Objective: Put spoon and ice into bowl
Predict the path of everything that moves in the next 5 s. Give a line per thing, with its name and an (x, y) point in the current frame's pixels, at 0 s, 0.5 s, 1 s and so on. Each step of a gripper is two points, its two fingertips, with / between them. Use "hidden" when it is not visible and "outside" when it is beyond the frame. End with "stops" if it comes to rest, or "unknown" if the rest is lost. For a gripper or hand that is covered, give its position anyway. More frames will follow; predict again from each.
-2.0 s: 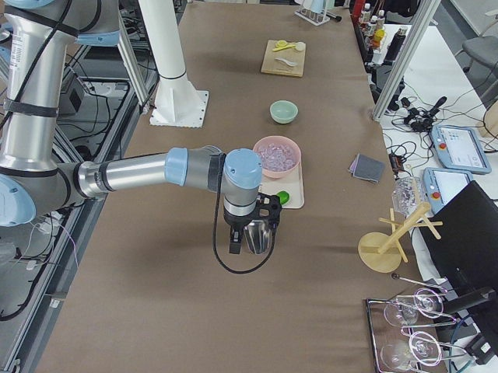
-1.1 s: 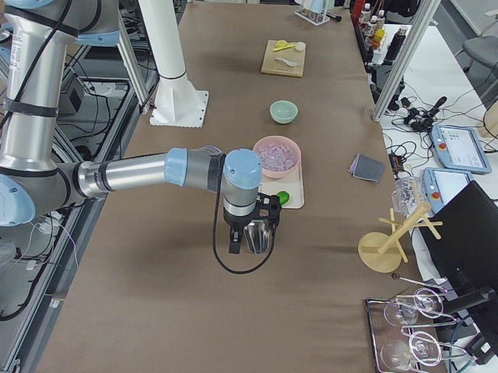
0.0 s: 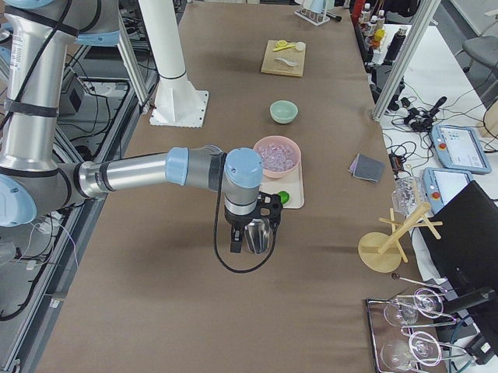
white spoon: (287, 61) (287, 61) (287, 61) (287, 61) (287, 61) (287, 61) (287, 61) (288, 60) (290, 56) (292, 53) (294, 53)
robot's left gripper: outside outside outside (303, 3)/(297, 8) (297, 37)/(290, 44) (289, 50)/(283, 56) (286, 55)/(280, 60) (283, 58)/(278, 62) (281, 60)/(280, 61) (282, 55)/(281, 56) (289, 51)/(288, 51)
robot's right gripper: (239, 221)/(236, 248) (246, 215)/(244, 243) (274, 183)/(281, 207) (286, 164)/(298, 185) (291, 146)/(300, 167) (288, 136)/(297, 155) (285, 134)/(295, 153) (283, 133)/(293, 151) (282, 133)/(293, 151) (284, 131)/(294, 149) (280, 125)/(292, 142)

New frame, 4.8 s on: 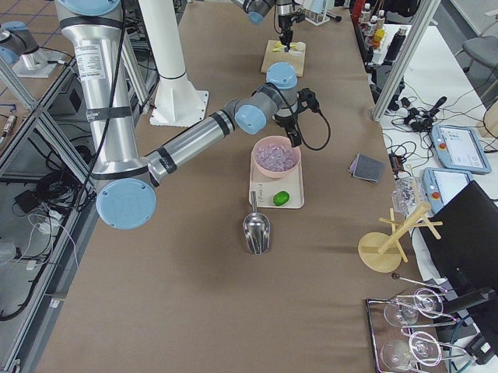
white spoon: (293, 51) (295, 55) (298, 59) (299, 63) (298, 65) (299, 67) (299, 68) stops
robot's left gripper: (285, 51)/(284, 51) (292, 53)/(291, 53) (293, 58)/(292, 59) (292, 62)/(292, 62) (291, 64)/(290, 65) (292, 67)/(291, 68) stops
robot's right gripper: (283, 128)/(294, 145) (273, 127)/(284, 142) (265, 132)/(278, 146) (265, 140)/(276, 154) (265, 145)/(274, 157) (266, 151)/(274, 162) (267, 154)/(272, 161) (267, 156)/(270, 161) (267, 156)/(271, 163) (267, 157)/(271, 163) (269, 155)/(271, 159)

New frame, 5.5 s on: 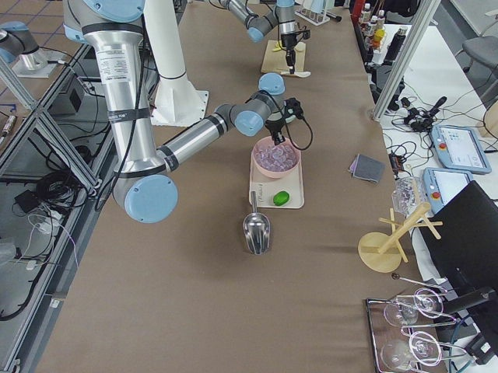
white spoon: (299, 74) hidden (275, 110) stops
clear ice cube: (279, 145) (288, 125) (293, 117) (296, 109) (299, 102) (289, 105) (287, 110) (285, 114) stops
robot's left gripper: (291, 73)/(290, 74) (280, 90)/(280, 90) (277, 103)/(277, 104) (280, 100)/(279, 103) (297, 64)/(294, 68) (299, 43)/(296, 46) (300, 40)/(297, 44) (302, 38)/(300, 43) (301, 23)/(299, 29) outside/(299, 2) outside
robot's right gripper: (275, 140)/(277, 144) (285, 120)/(287, 124) (289, 113)/(291, 116) (291, 107)/(293, 111) (297, 99)/(298, 103) (288, 101)/(289, 105) (284, 99)/(287, 109) (307, 109)/(312, 124) (309, 165)/(313, 185) (297, 194)/(300, 217) (289, 203)/(290, 227)

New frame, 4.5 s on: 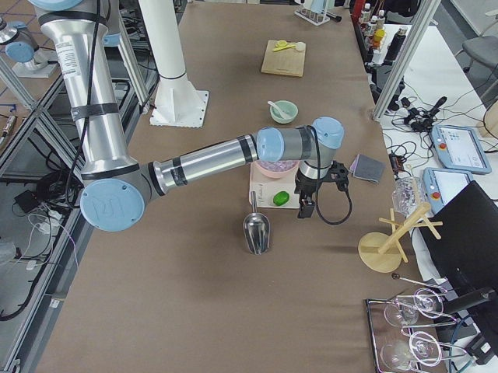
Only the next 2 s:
robot's left gripper: outside/(299, 2) outside outside stops
robot's right gripper: (297, 194)/(300, 217) (289, 203)/(290, 227) (275, 214)/(275, 241) (266, 224)/(264, 251) (264, 225)/(262, 253)

